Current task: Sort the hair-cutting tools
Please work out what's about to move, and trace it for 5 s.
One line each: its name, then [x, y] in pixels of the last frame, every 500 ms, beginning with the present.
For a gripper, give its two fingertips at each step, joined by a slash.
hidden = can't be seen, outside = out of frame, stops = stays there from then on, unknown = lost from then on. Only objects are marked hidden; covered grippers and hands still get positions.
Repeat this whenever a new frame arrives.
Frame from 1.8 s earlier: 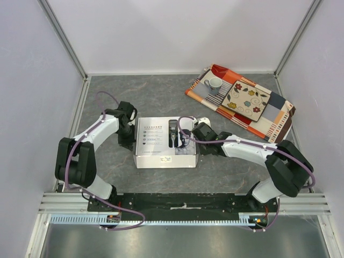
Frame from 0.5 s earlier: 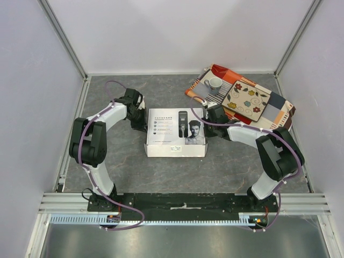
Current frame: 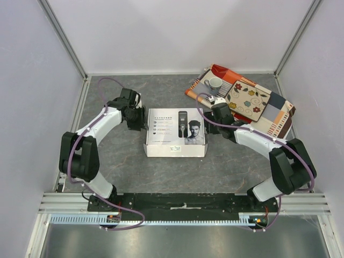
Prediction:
robot's left gripper: [141, 130]/[148, 129] [132, 138]/[149, 136] [131, 140]/[148, 138] [126, 139]/[143, 136] [128, 143]/[145, 140] [129, 146]/[146, 143] [131, 149]/[148, 146] [133, 153]/[149, 150] [132, 156]/[149, 153] stops
robot's right gripper: [204, 128]/[217, 127] [208, 137]/[224, 136] [208, 138]/[225, 137] [208, 139]/[226, 138] [208, 139]/[225, 138] [207, 142]/[224, 141] [206, 143]/[223, 142] [207, 147]/[224, 146] [207, 149]/[224, 148] stops

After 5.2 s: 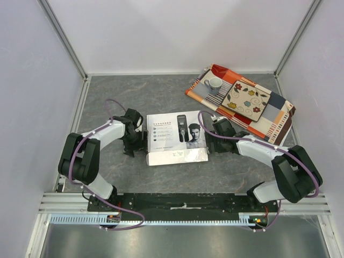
white hair clipper box: [177, 138] [178, 138] [178, 138] [176, 138] [175, 138] [176, 140] [176, 141] [177, 142] [176, 140] [176, 130] [177, 130]
robot's left gripper: [135, 157]/[149, 155] [137, 158]/[151, 155] [138, 158]/[151, 154] [132, 153]/[146, 150] [132, 153]/[146, 151] [132, 157]/[147, 154] [132, 158]/[147, 155] [133, 159]/[148, 156] [133, 158]/[148, 155] [133, 146]/[148, 142] [134, 145]/[148, 141]
robot's right gripper: [207, 151]/[224, 149] [208, 153]/[225, 151] [208, 153]/[225, 152] [205, 154]/[222, 152] [204, 154]/[221, 153] [205, 155]/[222, 155] [205, 157]/[222, 156] [206, 159]/[223, 159] [204, 156]/[221, 156] [204, 146]/[221, 146] [204, 146]/[221, 146]

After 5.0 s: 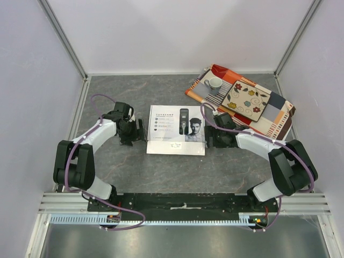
robot's left gripper: [134, 145]/[148, 142] [133, 145]/[147, 142] [133, 145]/[148, 142] [136, 139]/[151, 136] [145, 114]/[159, 111] [161, 101]/[172, 98] [176, 97]/[187, 94] [178, 108]/[190, 105] [178, 110]/[190, 108] [178, 111]/[190, 111] [176, 114]/[188, 114]
robot's right gripper: [204, 146]/[221, 146] [204, 150]/[221, 150] [206, 152]/[222, 151] [208, 149]/[225, 148] [207, 132]/[225, 128] [178, 155]/[192, 147] [168, 165]/[182, 156] [167, 164]/[182, 156] [168, 158]/[184, 152] [171, 156]/[186, 150] [175, 151]/[192, 146]

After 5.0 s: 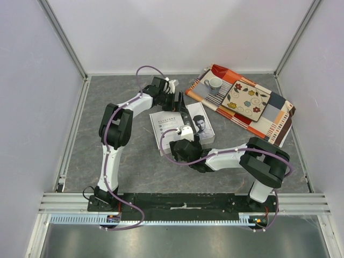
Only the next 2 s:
robot's left gripper: [176, 114]/[188, 114] [175, 114]/[187, 115] [171, 115]/[184, 115] [156, 90]/[172, 92] [127, 120]/[145, 124]
robot's right gripper: [175, 151]/[192, 146] [175, 150]/[191, 146] [182, 150]/[199, 143] [185, 125]/[206, 120] [215, 115]/[239, 115]

